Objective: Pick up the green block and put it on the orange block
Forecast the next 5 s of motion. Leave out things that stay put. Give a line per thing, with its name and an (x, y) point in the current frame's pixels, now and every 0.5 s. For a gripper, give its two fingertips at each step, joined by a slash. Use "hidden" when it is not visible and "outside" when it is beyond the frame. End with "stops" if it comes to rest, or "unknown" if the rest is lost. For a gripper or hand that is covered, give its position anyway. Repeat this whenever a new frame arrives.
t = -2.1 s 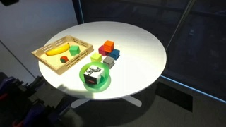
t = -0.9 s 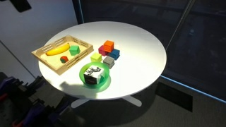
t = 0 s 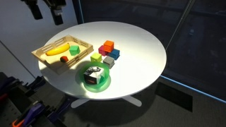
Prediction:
gripper: (59, 26)/(40, 21) (70, 28)/(54, 25) (67, 32)/(52, 27) (68, 34)/(53, 29) (68, 34)/(54, 29) (69, 37)/(55, 32) (72, 40)/(58, 36) (71, 42)/(58, 39) (73, 41)/(60, 40) (76, 42)/(63, 41) (78, 43)/(65, 43)

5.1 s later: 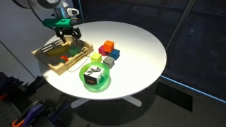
green block: (75, 50) (75, 50) (75, 50) (75, 50) (75, 49) (75, 45) (74, 41) (75, 36) (79, 32) (86, 28) (94, 28)
gripper: (78, 44)/(66, 43) (79, 46)/(68, 45) (80, 48)/(69, 47) (79, 49)/(73, 48) (80, 48)/(73, 47) (79, 44)/(73, 43) (79, 40)/(72, 39) (79, 35)/(72, 33) (83, 31)/(76, 29) (91, 28)/(85, 26) (99, 28)/(93, 25)

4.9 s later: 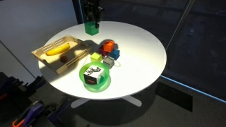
green block: (92, 28) (99, 29) (106, 32) (107, 36) (107, 36) (108, 37) stops
gripper: (97, 28)/(91, 25) (104, 29)/(98, 26) (111, 32)/(106, 29) (112, 36)/(106, 32) (111, 36)/(106, 33) (112, 37)/(107, 34) (113, 38)/(108, 35) (113, 38)/(105, 33) (111, 35)/(102, 30) (106, 27)/(97, 22) (92, 21)/(81, 16)

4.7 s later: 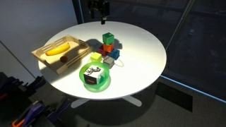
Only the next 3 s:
gripper: (102, 24)/(93, 19) (87, 19)/(75, 15) (74, 10)/(61, 8) (61, 6)/(47, 4) (49, 6)/(35, 3) stops

